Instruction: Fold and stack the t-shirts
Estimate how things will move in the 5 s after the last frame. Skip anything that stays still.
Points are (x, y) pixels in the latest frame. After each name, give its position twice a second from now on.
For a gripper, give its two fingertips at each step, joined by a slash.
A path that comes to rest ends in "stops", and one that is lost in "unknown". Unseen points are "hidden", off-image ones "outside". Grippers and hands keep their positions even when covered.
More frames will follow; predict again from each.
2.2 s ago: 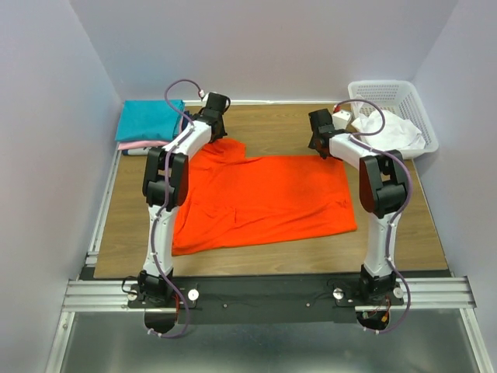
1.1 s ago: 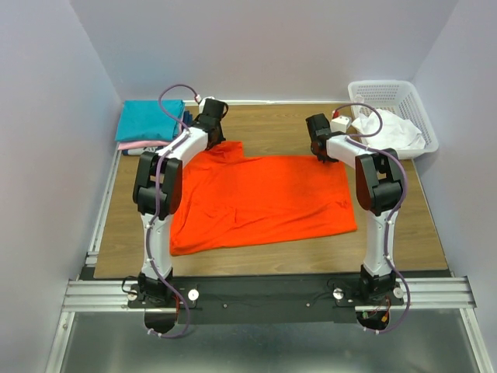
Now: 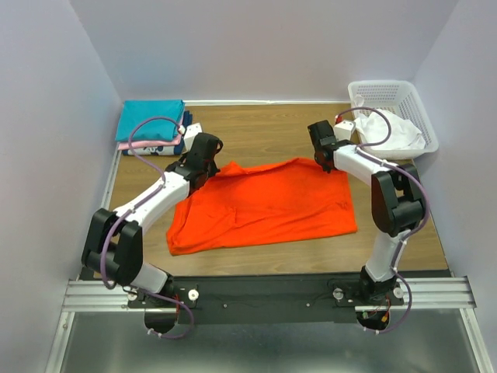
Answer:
orange t-shirt: (261, 206) (262, 212) (262, 214) (261, 216) (260, 216) stops
robot's left gripper: (209, 167)/(209, 167) (209, 188)/(209, 188) (214, 207)/(214, 207) (211, 227)/(211, 227) (204, 231)/(225, 222) (196, 209)/(218, 198) (183, 201)/(199, 191) (188, 198)/(188, 198) (185, 195)/(185, 195) (180, 195)/(191, 188) (182, 211)/(190, 205)
robot's right gripper: (338, 163)/(338, 163) (341, 166)/(341, 166) (342, 167)/(342, 167) (344, 174)/(344, 174) (345, 182)/(353, 185) (301, 179)/(325, 183) (225, 211)/(243, 198) (227, 218)/(247, 203) (248, 226)/(270, 214) (246, 217)/(270, 208) (248, 218)/(272, 209)

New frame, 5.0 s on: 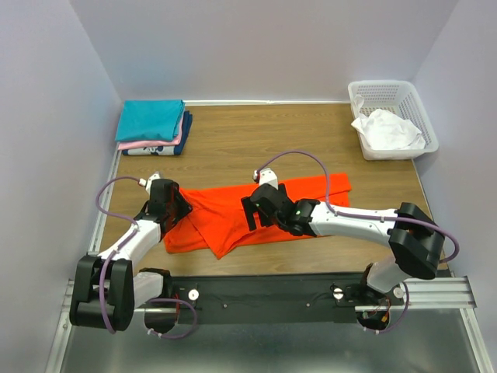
orange t-shirt: (257, 215) (257, 215) (256, 213) (256, 211) (256, 211) (256, 211) (256, 210) (256, 206) stops
robot's left gripper: (182, 211)/(190, 205) (187, 211)/(187, 211) (187, 202)/(187, 202) (184, 202)/(189, 199) (184, 212)/(196, 203) (194, 217)/(207, 208) (189, 208)/(189, 208) (188, 197)/(190, 196) (181, 191)/(201, 177) (207, 239)/(227, 228) (209, 236)/(215, 232)
robot's right gripper: (248, 218)/(272, 209) (248, 218)/(272, 209) (251, 218)/(276, 210) (255, 218)/(279, 211) (255, 219)/(280, 212) (255, 220)/(279, 213) (257, 221)/(281, 214) (267, 216)/(292, 211) (274, 207)/(299, 205) stops

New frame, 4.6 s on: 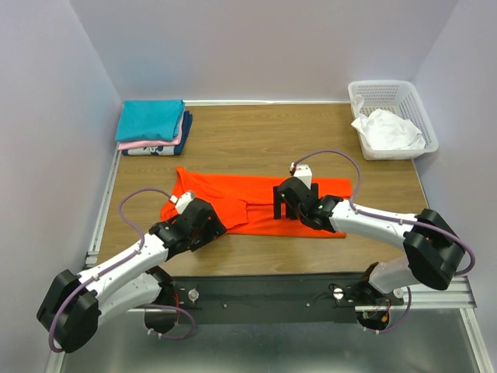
orange t-shirt: (256, 205) (256, 205) (256, 205) (256, 204) (256, 204) (256, 204) (255, 201) (260, 197) (267, 195) (261, 198) (259, 195)
robot's left gripper: (207, 240)/(225, 229) (210, 234)/(210, 234) (195, 219)/(195, 219) (189, 224)/(199, 217) (191, 193)/(211, 179) (188, 190)/(207, 178) (186, 173)/(203, 161) (211, 154)/(229, 145) (238, 135)/(255, 127) (261, 133)/(278, 124) (274, 126)/(288, 116)
robot's right gripper: (277, 208)/(302, 206) (277, 209)/(302, 207) (277, 210)/(302, 208) (277, 211)/(302, 209) (282, 201)/(308, 201) (292, 193)/(317, 196) (295, 195)/(320, 198) (294, 187)/(318, 190) (295, 205)/(319, 208) (262, 242)/(282, 234) (256, 242)/(275, 233)

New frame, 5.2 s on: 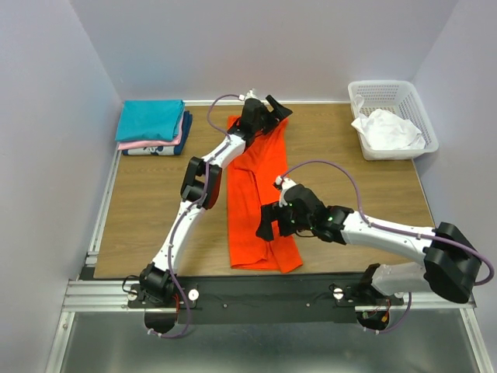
robot's left gripper: (276, 123)/(289, 112) (275, 99)/(289, 89) (236, 129)/(256, 123) (224, 211)/(244, 206) (219, 236)/(239, 230) (224, 244)/(242, 240) (228, 248)/(239, 246) (228, 251)/(242, 248) (232, 261)/(240, 259) (237, 265)/(237, 265) (236, 265)/(236, 265)
robot's right gripper: (257, 233)/(277, 225) (261, 237)/(282, 228) (267, 251)/(281, 244) (273, 257)/(281, 253) (274, 255)/(275, 254) (272, 252)/(272, 252) (264, 249)/(264, 249) (252, 255)/(266, 250) (269, 259)/(291, 253) (284, 268)/(299, 266) (290, 272)/(290, 272)

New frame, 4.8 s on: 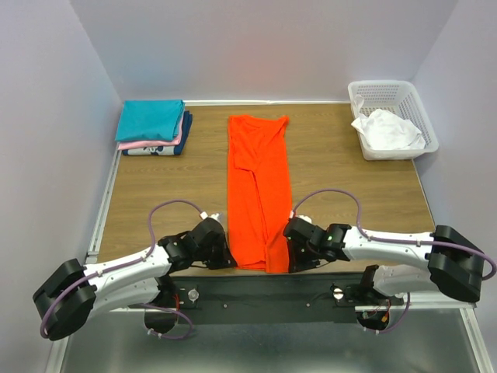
orange t-shirt: (259, 194) (259, 193) (260, 189) (260, 178) (260, 170) stops
robot's left gripper: (237, 265)/(237, 265) (237, 265)/(237, 265) (243, 237)/(243, 237) (238, 192)/(238, 192) (236, 177)/(236, 177) (236, 178)/(236, 178) (225, 172)/(244, 166) (214, 196)/(233, 191) (219, 210)/(233, 206) (228, 210)/(232, 209) (231, 211)/(231, 211)
robot's right gripper: (289, 270)/(294, 270) (290, 277)/(290, 277) (282, 236)/(282, 236) (286, 194)/(286, 194) (283, 176)/(283, 176) (282, 176)/(282, 176) (272, 169)/(293, 172) (283, 189)/(305, 192) (286, 206)/(303, 213) (287, 206)/(295, 210) (290, 214)/(290, 214)

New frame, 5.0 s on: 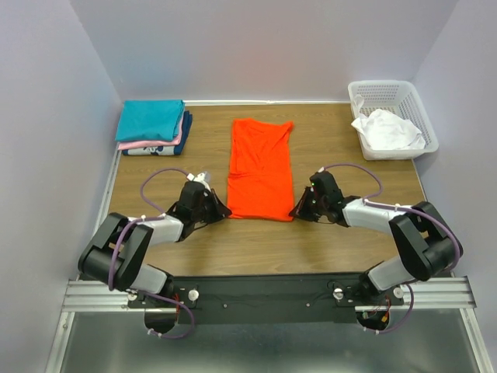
orange t-shirt: (261, 171) (260, 183) (258, 188) (256, 183) (254, 176) (255, 173) (256, 172) (256, 172) (256, 173) (258, 176) (259, 180)
robot's left gripper: (231, 211)/(231, 211) (225, 222)/(225, 222) (217, 202)/(217, 202) (219, 174)/(219, 174) (227, 149)/(227, 149) (236, 136)/(236, 136) (234, 138)/(249, 133) (238, 137)/(256, 132) (248, 143)/(265, 140) (241, 153)/(259, 149) (225, 139)/(246, 133)
robot's right gripper: (290, 214)/(290, 214) (284, 236)/(284, 236) (279, 229)/(279, 229) (281, 207)/(281, 207) (289, 179)/(289, 179) (288, 164)/(288, 164) (288, 153)/(297, 160) (277, 147)/(292, 155) (267, 155)/(283, 163) (272, 153)/(286, 162) (277, 139)/(292, 145)

